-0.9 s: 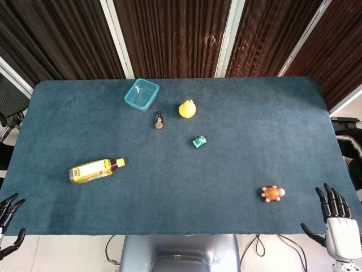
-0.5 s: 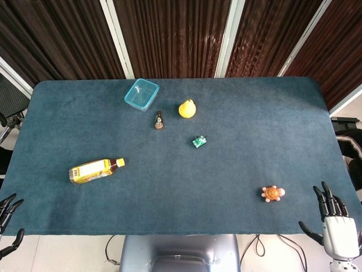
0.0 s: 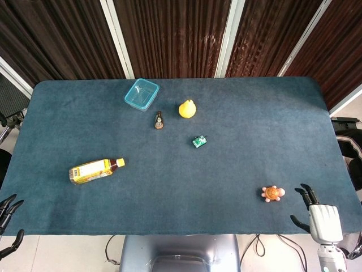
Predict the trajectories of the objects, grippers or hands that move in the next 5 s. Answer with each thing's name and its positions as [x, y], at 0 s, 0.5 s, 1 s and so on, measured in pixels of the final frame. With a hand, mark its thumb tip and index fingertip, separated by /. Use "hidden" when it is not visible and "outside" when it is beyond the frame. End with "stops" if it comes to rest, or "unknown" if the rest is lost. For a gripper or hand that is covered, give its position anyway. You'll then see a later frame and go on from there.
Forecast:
right robot hand: [291, 216]/[296, 189] [281, 201]/[284, 181] [273, 197]/[275, 183] [272, 193]/[272, 184] [274, 191]/[273, 183] [274, 195]/[275, 168] [277, 204]/[284, 168] [278, 205]/[282, 178] [272, 200]/[274, 181] [270, 197]/[271, 183] [273, 193]/[273, 182]

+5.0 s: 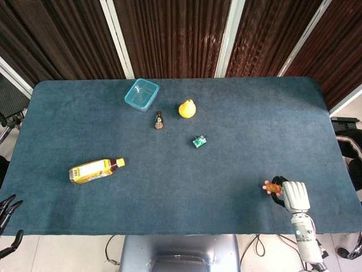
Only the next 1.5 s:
right robot hand: [273, 193]/[273, 182] [272, 196]/[273, 181] [275, 206]/[278, 173] [288, 214]/[297, 177]

